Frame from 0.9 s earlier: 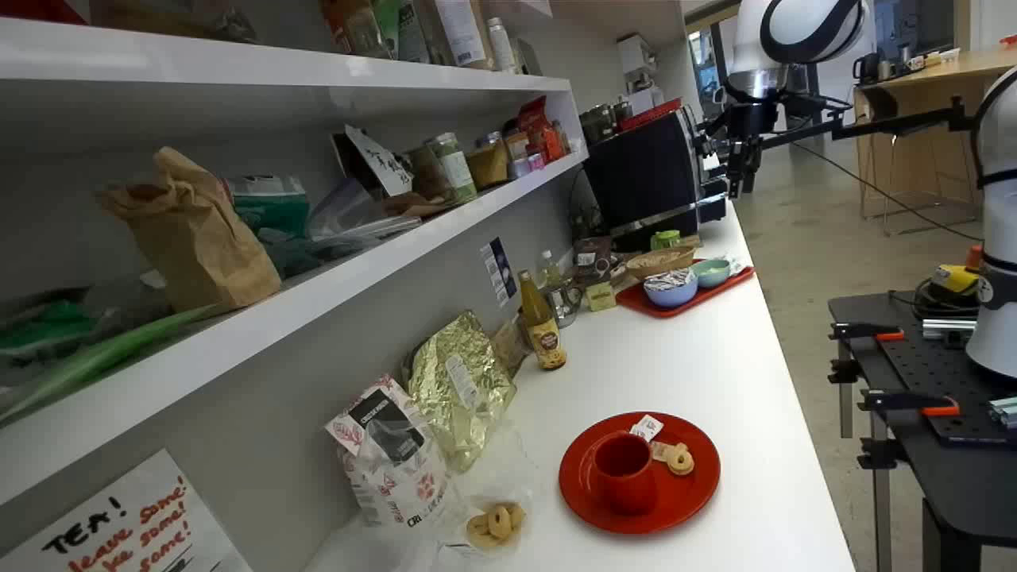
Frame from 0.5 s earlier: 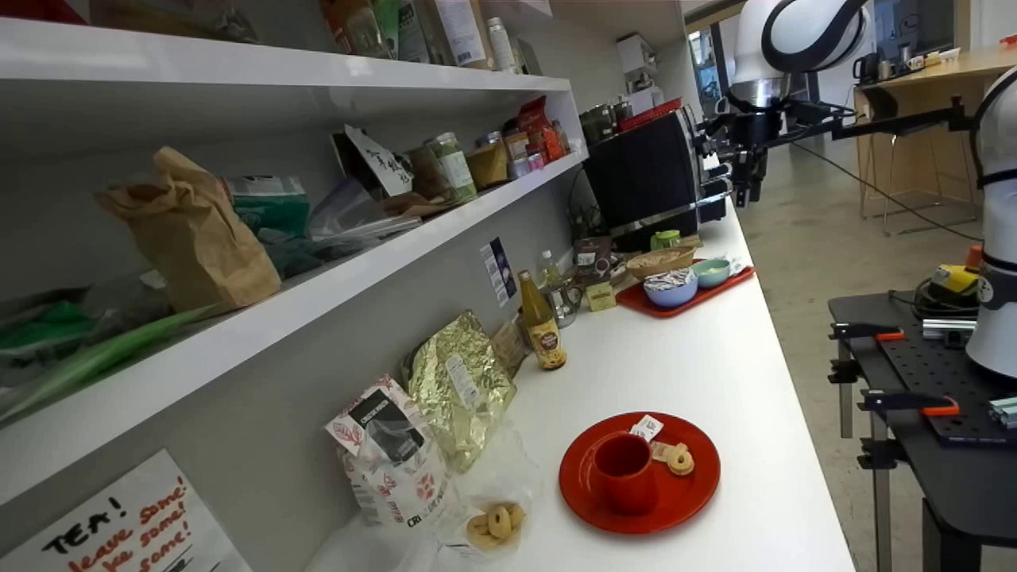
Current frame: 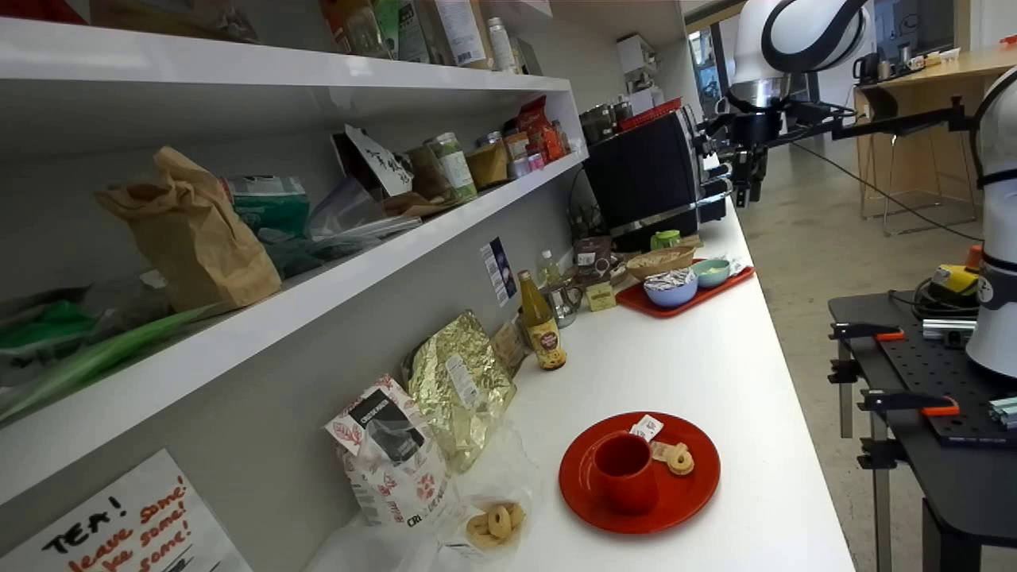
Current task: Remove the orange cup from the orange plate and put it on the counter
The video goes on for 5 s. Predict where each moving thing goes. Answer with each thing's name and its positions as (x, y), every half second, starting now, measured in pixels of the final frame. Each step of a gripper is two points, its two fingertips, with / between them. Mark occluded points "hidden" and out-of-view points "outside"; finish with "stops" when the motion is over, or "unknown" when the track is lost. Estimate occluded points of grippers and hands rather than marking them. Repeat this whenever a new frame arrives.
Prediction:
gripper: (752, 201)/(741, 210) (752, 201)/(741, 210) (752, 201)/(741, 210) (743, 194)/(732, 203) (704, 209)/(700, 220) (671, 228)/(666, 241) (639, 265)/(627, 280) (644, 325)/(636, 350) (618, 343)/(611, 377) (596, 345)/(586, 378) (619, 371)/(611, 403)

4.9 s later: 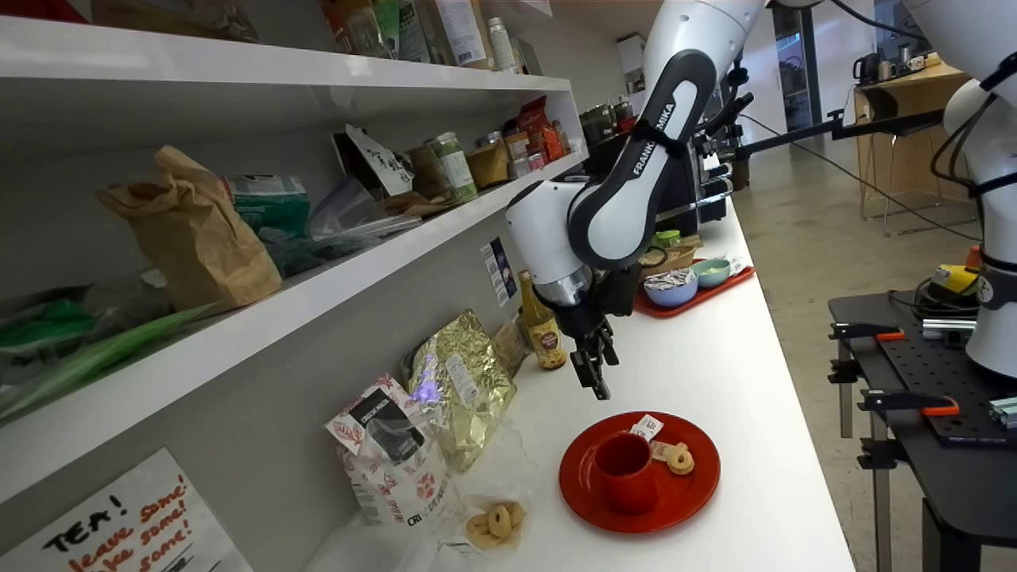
orange-red cup: (626, 474) (626, 474) (626, 474) (626, 474) (626, 474) (622, 466) (618, 459) (605, 414) (618, 358) (645, 350) (661, 363)
gripper: (612, 364)/(604, 397) (626, 380)/(619, 412) (626, 390)/(620, 424) (633, 411)/(629, 447) (639, 436)/(638, 456) (635, 440)/(634, 446) (629, 433)/(628, 437) (608, 389)/(607, 393) (625, 332)/(623, 335) (658, 325)/(656, 328) (668, 346)/(666, 349)

